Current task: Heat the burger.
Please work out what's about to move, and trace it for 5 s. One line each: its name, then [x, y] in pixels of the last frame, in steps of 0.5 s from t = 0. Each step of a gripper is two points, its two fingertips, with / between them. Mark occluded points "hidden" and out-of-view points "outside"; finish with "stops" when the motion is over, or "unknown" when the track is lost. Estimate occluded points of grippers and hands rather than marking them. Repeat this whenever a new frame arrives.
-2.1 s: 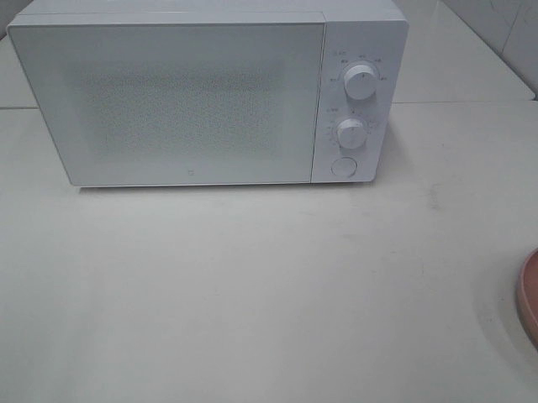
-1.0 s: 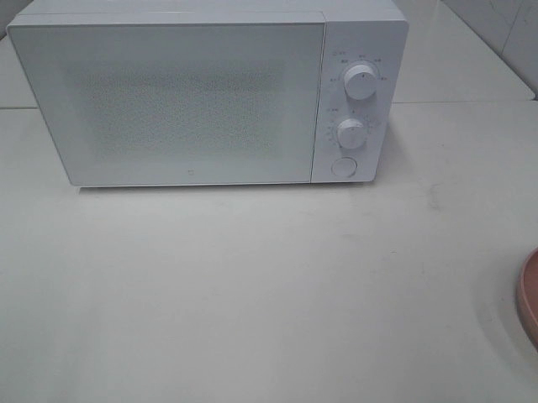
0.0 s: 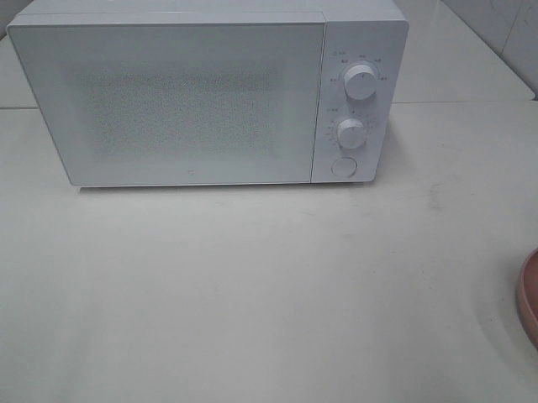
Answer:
black robot gripper: outside outside outside [512, 128]/[518, 128] [462, 143]/[471, 143] [434, 156]/[441, 156] [414, 161]/[421, 161] [393, 166]/[400, 166] [393, 173]/[397, 170] [392, 179]/[393, 175] [384, 180]/[384, 175]

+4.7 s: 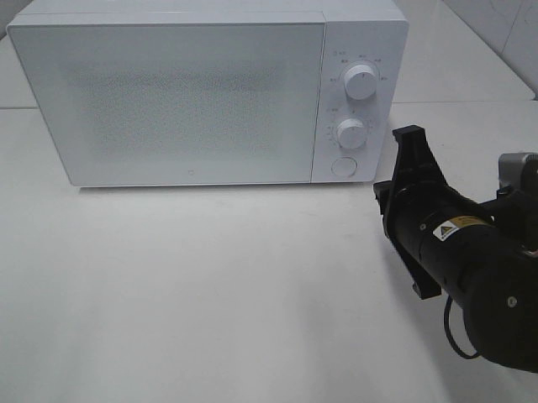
white microwave door: [178, 103] [178, 103] [178, 103] [178, 103] [178, 103] [178, 103] [166, 131] [143, 162] [123, 178] stops
black robot gripper: [392, 181]/[392, 176] [379, 180]/[379, 175] [365, 170]/[365, 165] [354, 170]/[354, 165] [347, 170]/[347, 165] [344, 169]/[344, 164] [341, 168]/[341, 163] [340, 167]/[340, 162] [343, 165]/[343, 160] [344, 168]/[342, 163] [359, 179]/[355, 174]

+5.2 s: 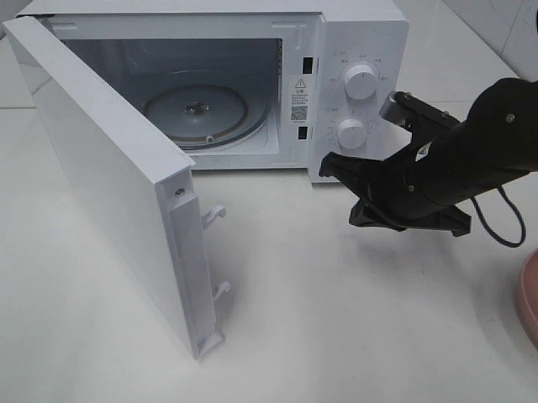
black robot gripper: [370, 185]/[363, 181] [424, 243]/[450, 218] [471, 246]/[499, 220] [502, 253]/[532, 227] [514, 284]/[536, 256] [524, 311]/[536, 284] [513, 326]/[536, 294] [497, 333]/[535, 298] [497, 337]/[532, 305] [520, 332]/[533, 315] [530, 324]/[535, 312]

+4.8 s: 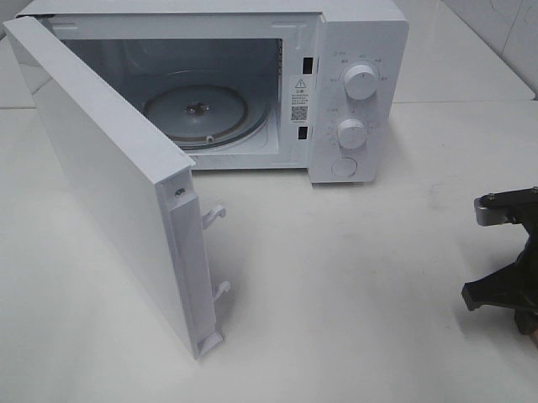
pink plate: [536, 301] [536, 294] [536, 283] [536, 272] [536, 264] [523, 263] [497, 256] [458, 239] [412, 227] [368, 219] [343, 205]
burger: hidden hidden hidden hidden hidden hidden [496, 210] [450, 197] [389, 189] [335, 185] [311, 174]
black robot gripper: [525, 331]/[534, 317] [536, 314]/[536, 304] [536, 307]/[536, 297] [536, 299]/[536, 290] [536, 294]/[536, 285] [524, 294]/[526, 283] [504, 289]/[507, 277] [481, 276]/[483, 264] [444, 268]/[447, 256] [411, 259]/[414, 247] [395, 240]/[398, 228]

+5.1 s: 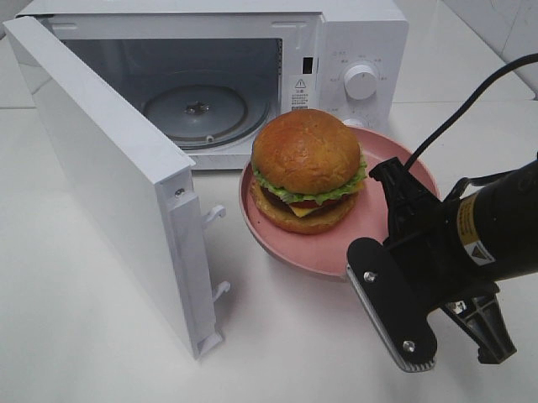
pink plate: [339, 202] [324, 212] [317, 208] [286, 188] [260, 166] [239, 155] [216, 143] [203, 131] [197, 116] [195, 109] [194, 108]
burger: [307, 171] [294, 183] [289, 179] [262, 160] [236, 143] [217, 135] [193, 125] [179, 107] [179, 91] [178, 85] [175, 87]
black robot gripper: [393, 236]/[395, 224] [389, 243]/[393, 231] [382, 232]/[386, 220] [347, 204]/[351, 192] [315, 178]/[318, 167] [289, 161]/[292, 151] [261, 146]/[265, 136] [235, 132]/[239, 123] [220, 119]/[224, 109] [211, 112]/[214, 103] [206, 113]/[210, 104]

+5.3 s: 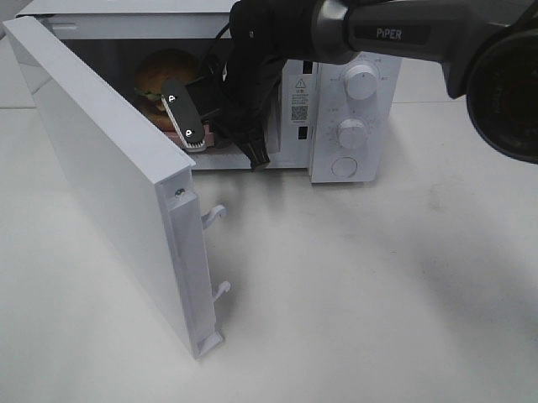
black robot gripper: [204, 114]/[208, 105] [210, 122]/[210, 100] [227, 139]/[227, 106] [243, 157]/[243, 113] [263, 174]/[265, 121] [295, 192]/[309, 140] [332, 219]/[357, 163] [381, 249]/[419, 193] outside outside outside

